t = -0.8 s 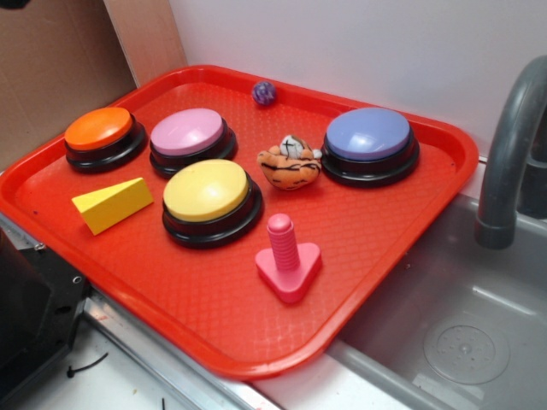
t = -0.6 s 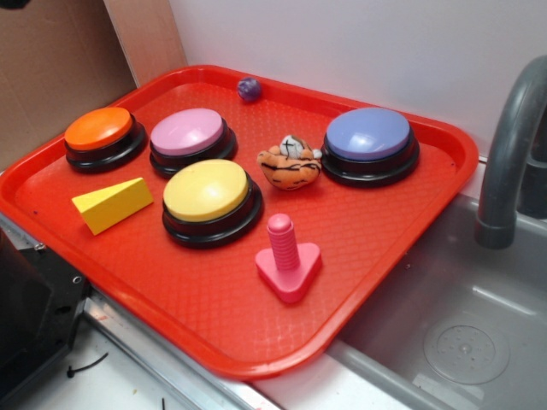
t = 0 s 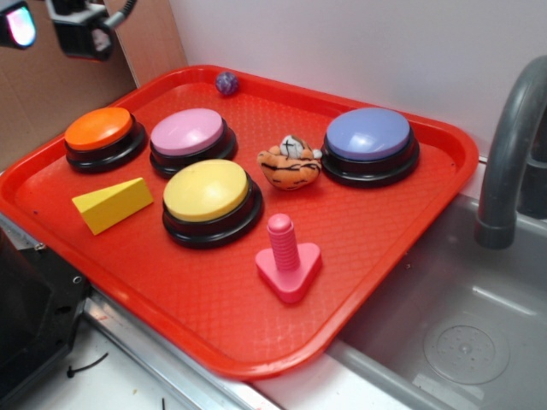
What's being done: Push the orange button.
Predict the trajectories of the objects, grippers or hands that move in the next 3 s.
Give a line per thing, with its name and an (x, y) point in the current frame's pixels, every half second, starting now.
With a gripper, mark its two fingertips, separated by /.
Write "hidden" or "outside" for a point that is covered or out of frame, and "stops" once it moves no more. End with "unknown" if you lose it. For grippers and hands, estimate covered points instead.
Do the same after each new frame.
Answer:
small purple ball: (227, 83) (208, 79) (191, 79) (178, 79) stops
robot's right gripper: (33, 47)/(96, 56) (30, 86)/(95, 85) (62, 124)/(119, 126) (74, 133)/(130, 138) (70, 101)/(126, 103) (65, 86)/(123, 87) (61, 66)/(121, 68)

